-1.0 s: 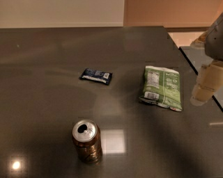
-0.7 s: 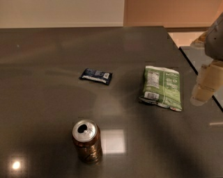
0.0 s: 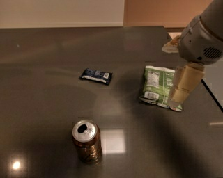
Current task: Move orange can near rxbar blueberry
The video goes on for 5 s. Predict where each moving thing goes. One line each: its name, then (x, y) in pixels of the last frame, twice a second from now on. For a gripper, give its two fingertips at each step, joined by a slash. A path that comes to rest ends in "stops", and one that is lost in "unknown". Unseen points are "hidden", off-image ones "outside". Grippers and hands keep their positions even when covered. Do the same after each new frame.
orange can: (87, 142) (87, 142) (87, 142) (87, 142) (87, 142) (87, 142) (86, 141) (84, 135) (85, 118) (89, 96) (94, 84)
robot gripper: (163, 50)/(172, 106) (133, 62)/(149, 118) (105, 76)/(130, 136) (93, 91)/(123, 153) (84, 99)/(116, 163) (78, 106)/(107, 165) (75, 118)/(94, 158) (73, 121)/(86, 145) (74, 104)/(84, 126) (81, 84)/(87, 102) (87, 72)/(92, 89)

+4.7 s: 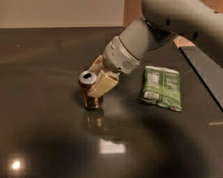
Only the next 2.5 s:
orange can: (91, 90) (96, 81) (98, 78) (100, 78) stops
robot gripper: (83, 78)/(89, 95) (90, 70)/(93, 86) (92, 67)/(96, 82) (94, 67)/(97, 82) (95, 67)/(98, 81) (99, 57)/(103, 90)

